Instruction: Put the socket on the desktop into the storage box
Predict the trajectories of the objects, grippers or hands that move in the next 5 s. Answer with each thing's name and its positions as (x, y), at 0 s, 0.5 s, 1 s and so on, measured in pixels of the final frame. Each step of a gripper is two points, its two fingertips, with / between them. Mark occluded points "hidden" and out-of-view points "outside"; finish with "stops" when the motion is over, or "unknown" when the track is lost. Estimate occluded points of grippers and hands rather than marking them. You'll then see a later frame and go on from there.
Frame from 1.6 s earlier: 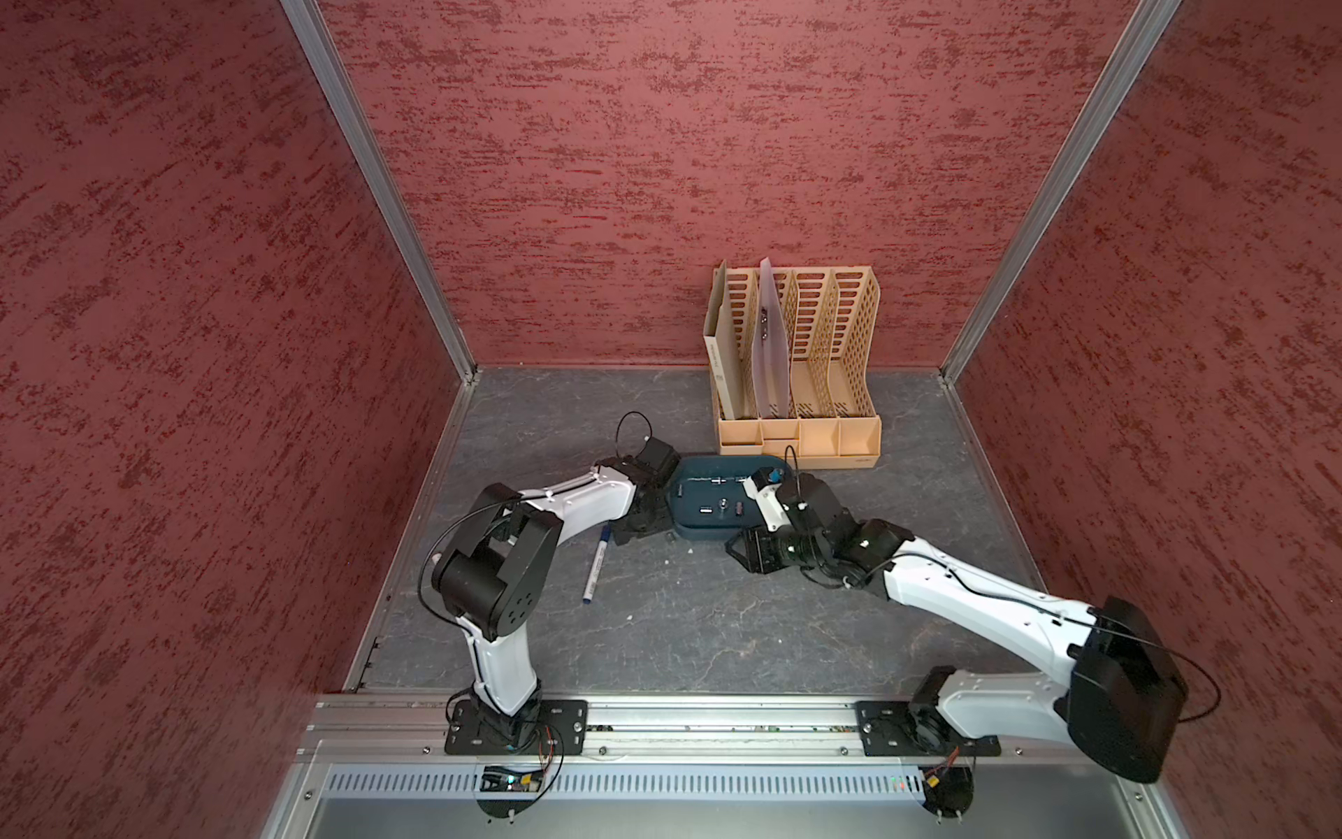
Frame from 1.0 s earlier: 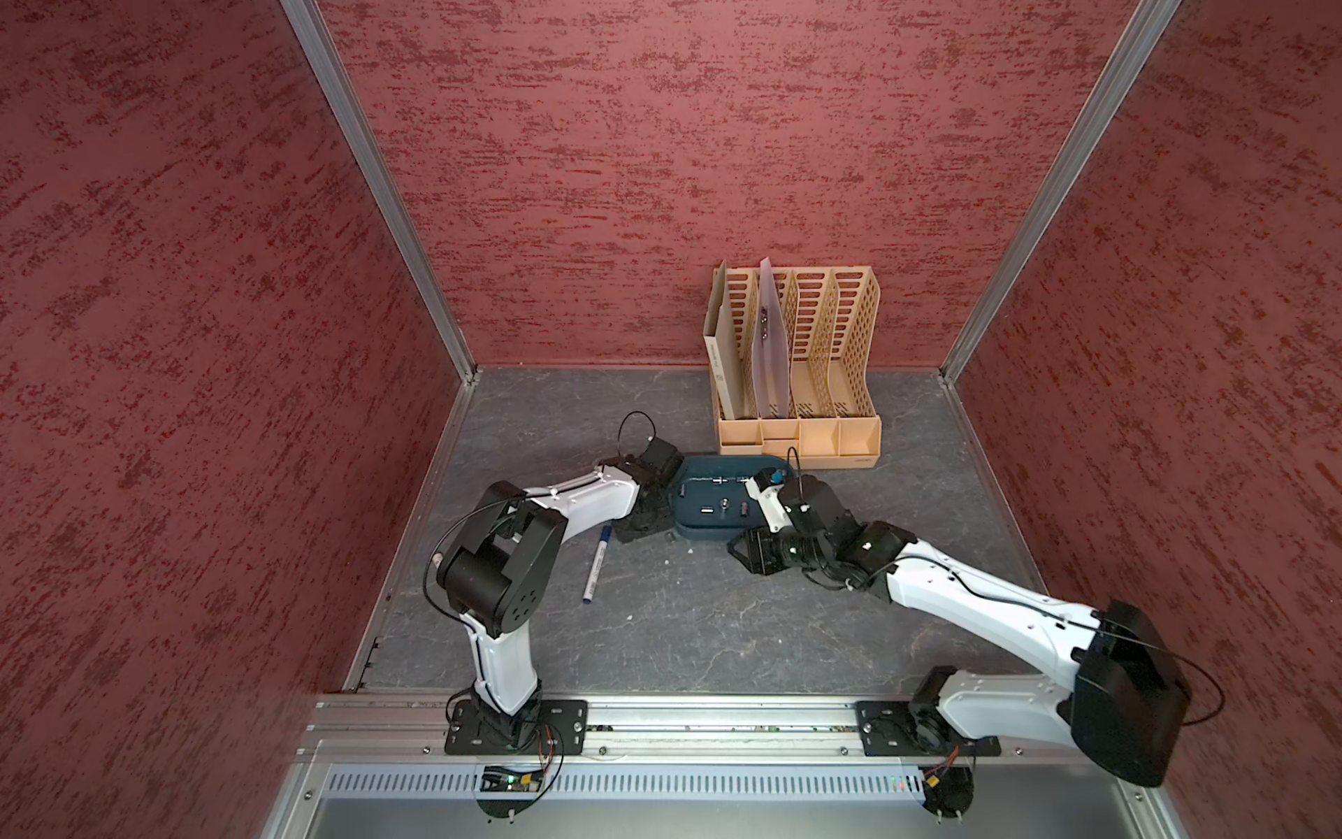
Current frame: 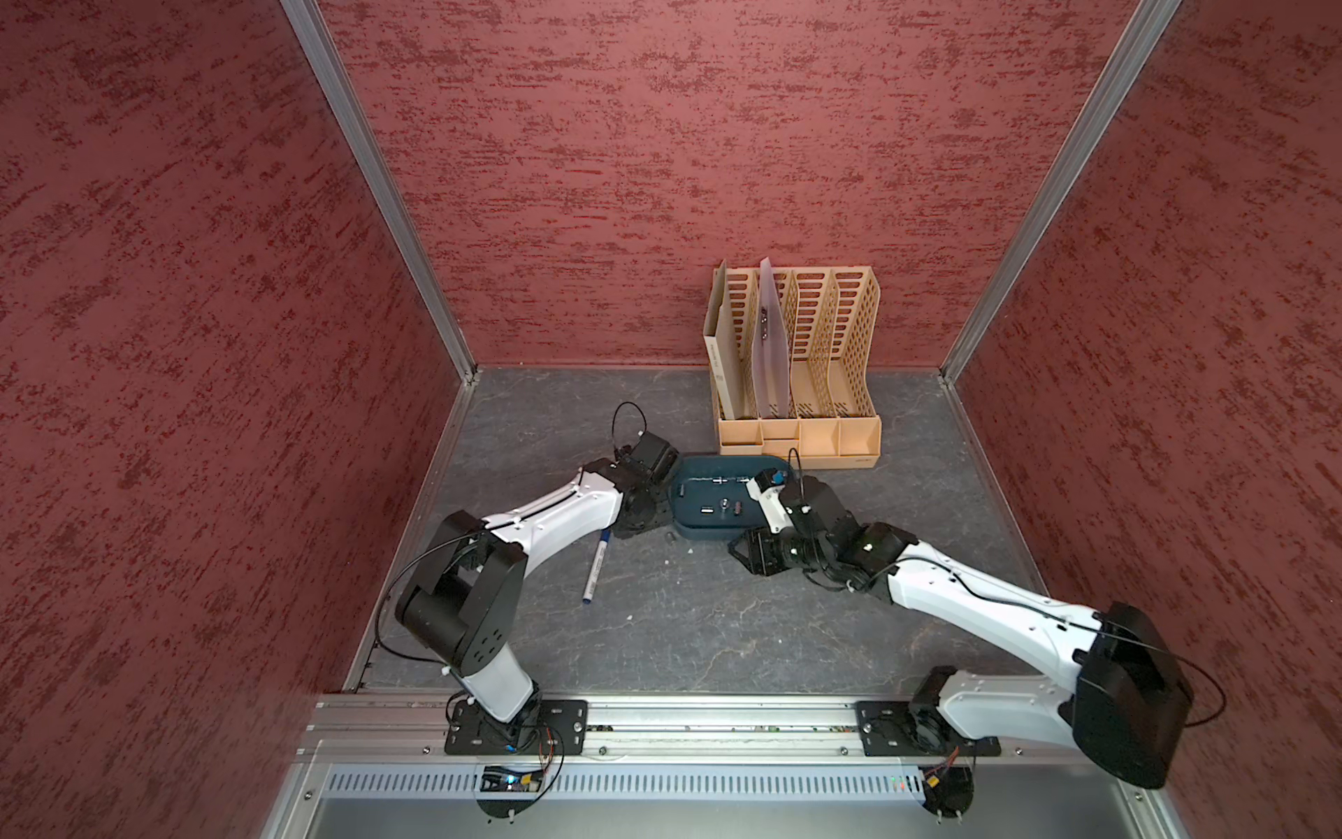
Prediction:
robot's left gripper: (637, 523)/(662, 515) (649, 514)/(674, 506) (673, 497)/(698, 490) (692, 495)/(717, 489) (715, 492)/(739, 487) (726, 498)/(750, 493) (728, 495)/(757, 490) (718, 501)/(750, 497) (682, 510)/(714, 504) (631, 522)/(662, 511) (629, 526)/(656, 514)
robot's right gripper: (729, 549)/(749, 543) (728, 544)/(747, 539) (746, 530)/(765, 527) (762, 532)/(781, 530) (773, 534)/(792, 533) (781, 537)/(800, 538) (783, 541)/(802, 542) (784, 544)/(803, 545) (759, 543)/(778, 540) (718, 540)/(737, 532) (707, 542)/(727, 532)

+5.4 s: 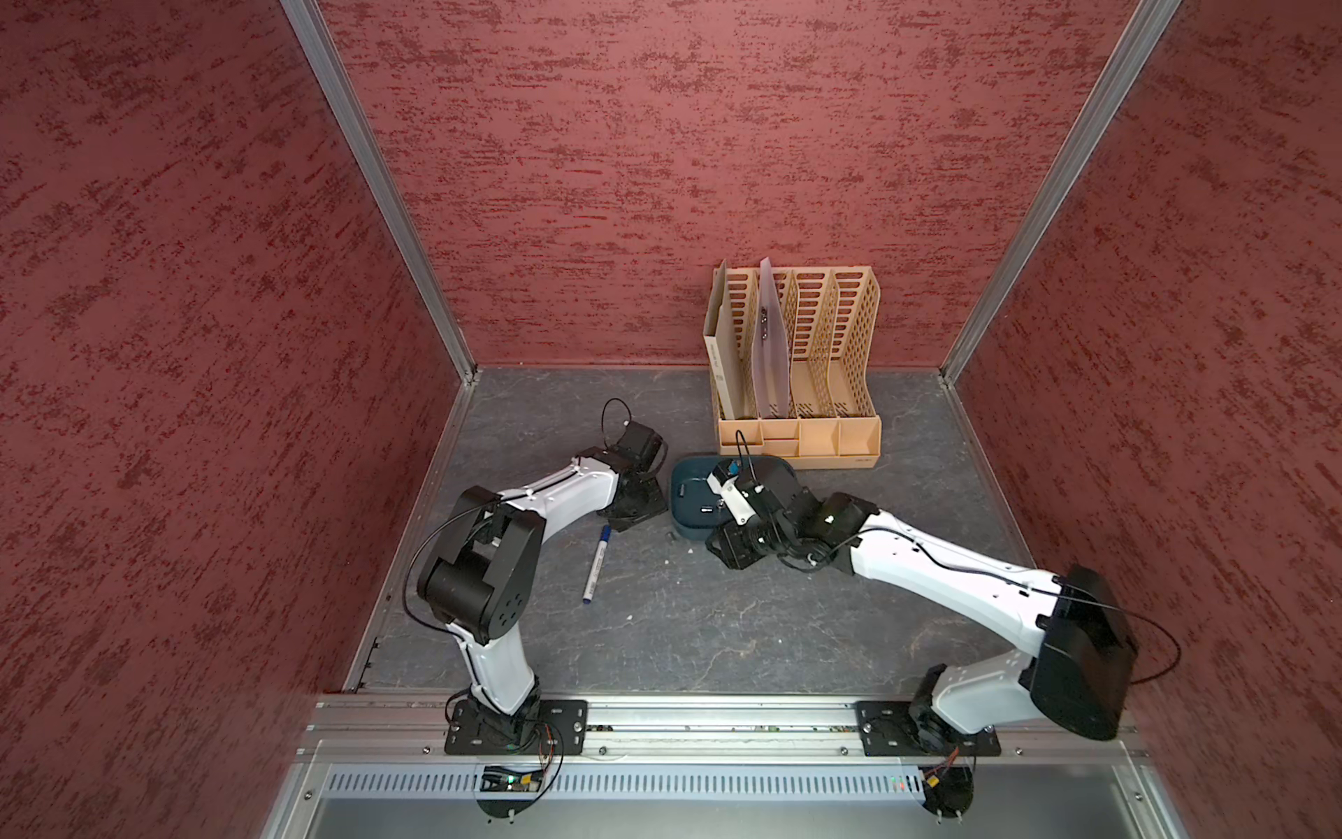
robot's left gripper: (634, 519)/(658, 508) (634, 520)/(654, 511) (639, 518)/(652, 513) (640, 518)/(651, 513) (639, 508)/(651, 504) (666, 482)/(678, 478) (691, 482)/(703, 478) (696, 484)/(708, 480) (693, 488)/(712, 483) (690, 483)/(713, 477) (669, 507)/(696, 503)
robot's right gripper: (708, 545)/(729, 534) (714, 555)/(735, 544) (716, 553)/(737, 543) (718, 553)/(738, 543) (719, 549)/(740, 540) (733, 536)/(754, 530) (751, 536)/(772, 531) (757, 536)/(777, 532) (759, 538)/(779, 534) (759, 540)/(779, 536) (748, 544)/(768, 538)

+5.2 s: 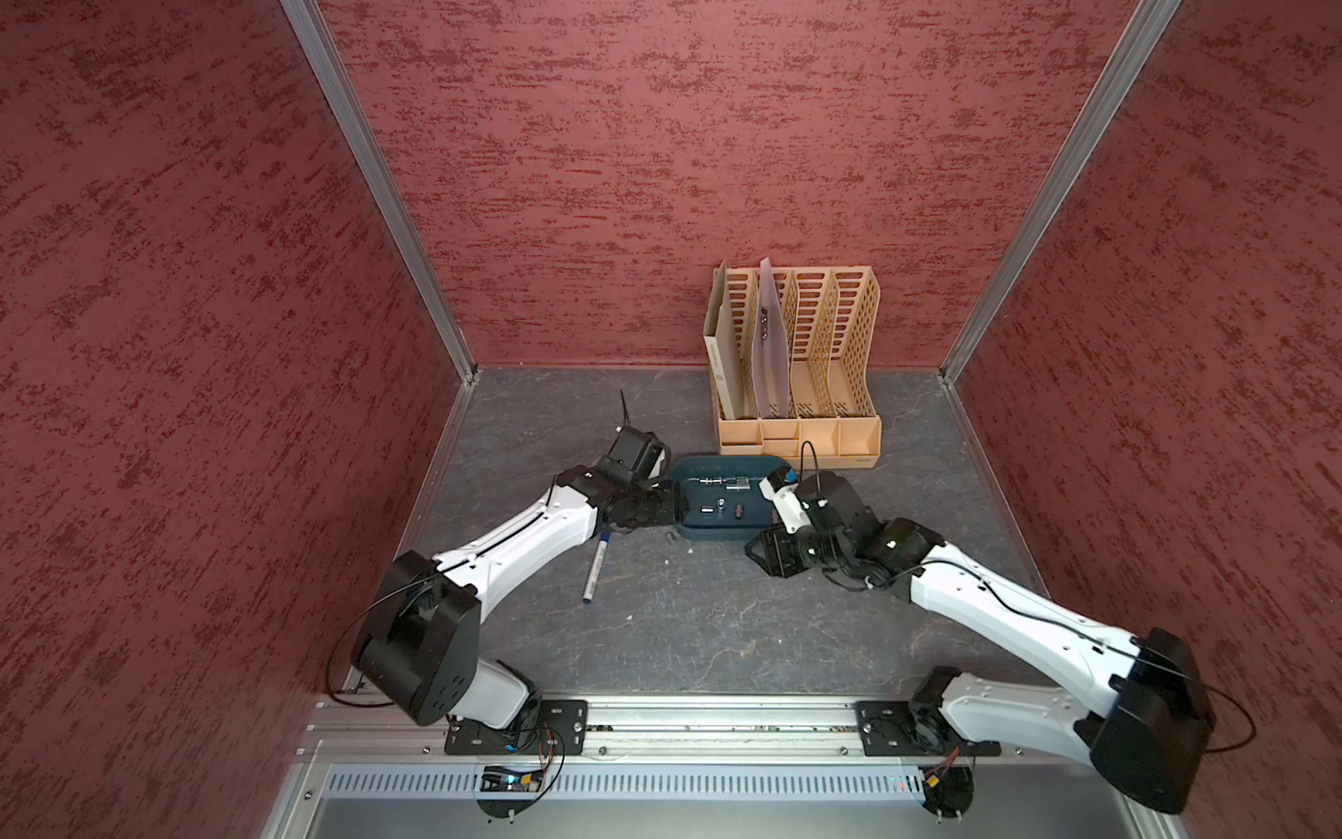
robot's left gripper: (660, 511)/(688, 508) (653, 516)/(680, 520) (655, 522)/(681, 528) (657, 522)/(684, 532) (660, 521)/(687, 534) (657, 530)/(682, 549) (661, 528)/(681, 549) (668, 533)/(681, 549) (671, 538)/(676, 545) (664, 536)/(671, 543) (683, 514)/(690, 521)

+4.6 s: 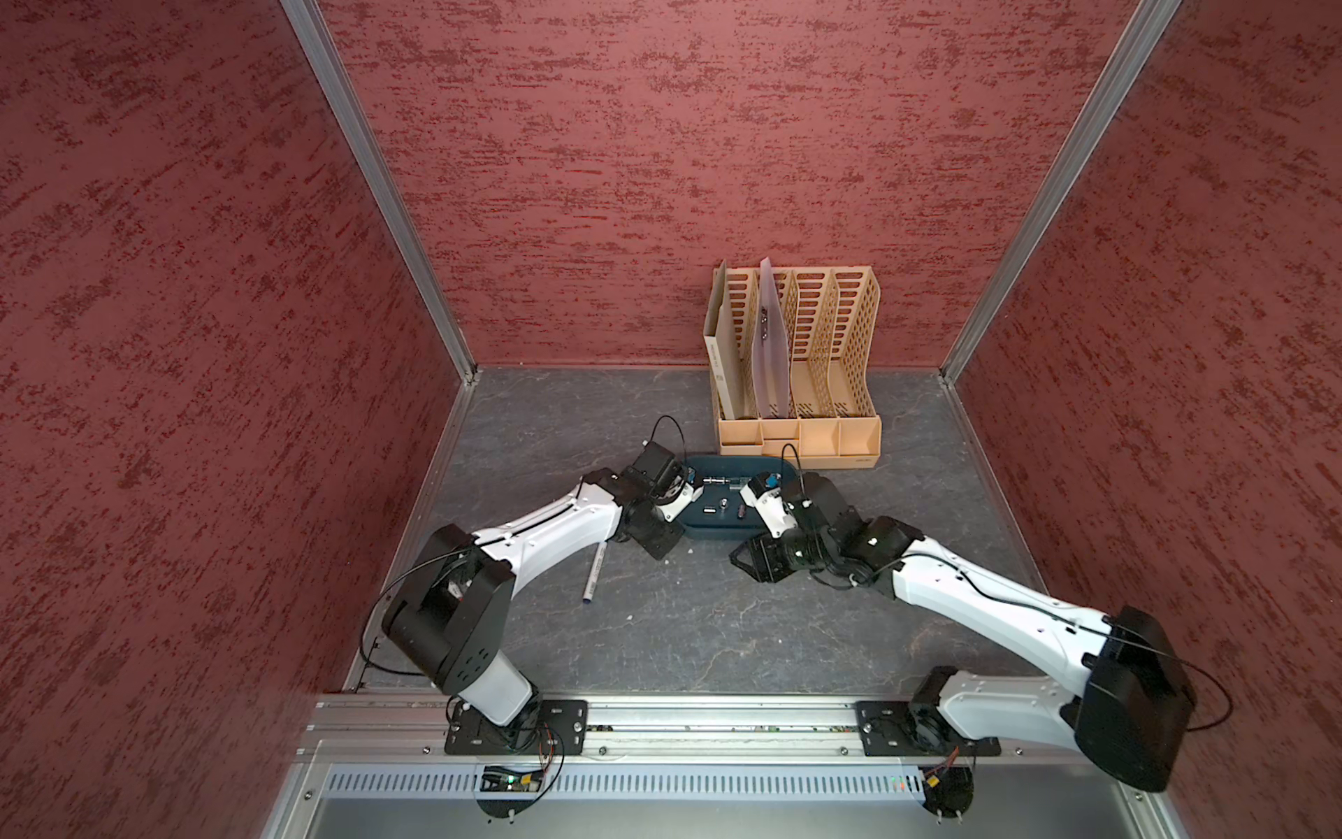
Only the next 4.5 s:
robot's left gripper: (664, 534)/(671, 541) (690, 509)/(698, 515) (714, 504)/(721, 510) (708, 494)/(716, 499) (697, 491)/(713, 499) (677, 473)/(721, 492) (587, 460)/(640, 462) (494, 491)/(548, 479) (513, 481)/(564, 472) (515, 473)/(565, 465)
robot's right gripper: (730, 560)/(749, 551) (734, 541)/(753, 536) (757, 532)/(776, 529) (764, 536)/(784, 533) (765, 535)/(785, 533) (758, 527)/(801, 526) (784, 465)/(835, 466) (861, 456)/(921, 462) (869, 480)/(923, 488) (864, 466)/(915, 472)

